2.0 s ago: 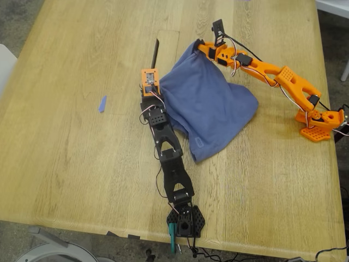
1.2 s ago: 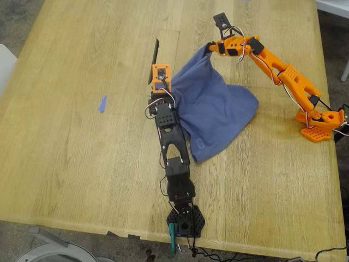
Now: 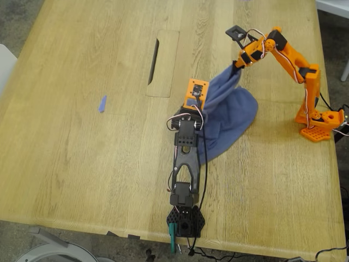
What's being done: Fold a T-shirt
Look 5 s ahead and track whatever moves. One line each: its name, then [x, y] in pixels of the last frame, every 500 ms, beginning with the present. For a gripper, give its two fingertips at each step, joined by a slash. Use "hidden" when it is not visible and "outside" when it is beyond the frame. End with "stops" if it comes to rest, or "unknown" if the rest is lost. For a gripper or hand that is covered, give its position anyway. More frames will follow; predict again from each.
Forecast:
blue T-shirt: [219, 116] [221, 118] [222, 120] [223, 123] [224, 124] [224, 126] [224, 127] [224, 128] [224, 129] stops
left gripper: [197, 107]/[195, 106] [208, 120]/[206, 118] [218, 134]/[216, 133] [226, 149]/[224, 147] [227, 158]/[225, 156] [226, 162]/[224, 160] [225, 166]/[222, 164] [223, 168]/[221, 166] [225, 170]/[213, 165] [228, 172]/[216, 167] [230, 174]/[219, 168]
right gripper: [233, 69]/[232, 66] [244, 82]/[242, 79] [252, 91]/[250, 88] [259, 100]/[257, 97] [261, 105]/[259, 103] [261, 110]/[260, 107] [262, 114]/[261, 111] [263, 117]/[261, 113] [266, 124]/[263, 118] [270, 126]/[266, 119] [274, 128]/[270, 121]

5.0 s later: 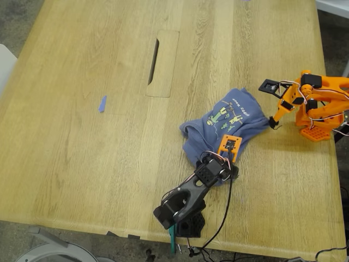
blue T-shirt: [224, 132] [224, 132] [224, 132] [224, 132] [223, 132] [222, 132] [218, 132] [213, 132] [208, 133] stops
left gripper: [230, 174]/[219, 168] [229, 146]/[223, 143] [218, 127]/[215, 126] [212, 128]/[209, 128] [208, 131]/[206, 131] [200, 129]/[198, 130] [195, 127]/[193, 128] [196, 126]/[193, 126] [196, 125]/[194, 125] [197, 126]/[195, 126] [197, 128]/[195, 128]
right gripper: [274, 128]/[270, 121] [260, 117]/[258, 113] [243, 116]/[241, 112] [234, 124]/[232, 120] [234, 127]/[232, 124] [242, 125]/[241, 121] [248, 119]/[246, 115] [250, 111]/[248, 108] [251, 104]/[250, 101] [235, 111]/[234, 107] [219, 122]/[217, 119]

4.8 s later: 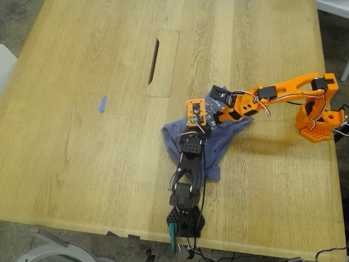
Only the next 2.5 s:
left gripper: [199, 128]/[197, 128] [189, 127]/[187, 128] [171, 129]/[169, 130] [155, 139]/[153, 141] [139, 165]/[137, 167] [134, 196]/[134, 198]
right gripper: [216, 121]/[214, 117] [227, 122]/[225, 119] [242, 118]/[241, 115] [256, 112]/[255, 109] [270, 102]/[269, 98] [316, 83]/[317, 81]

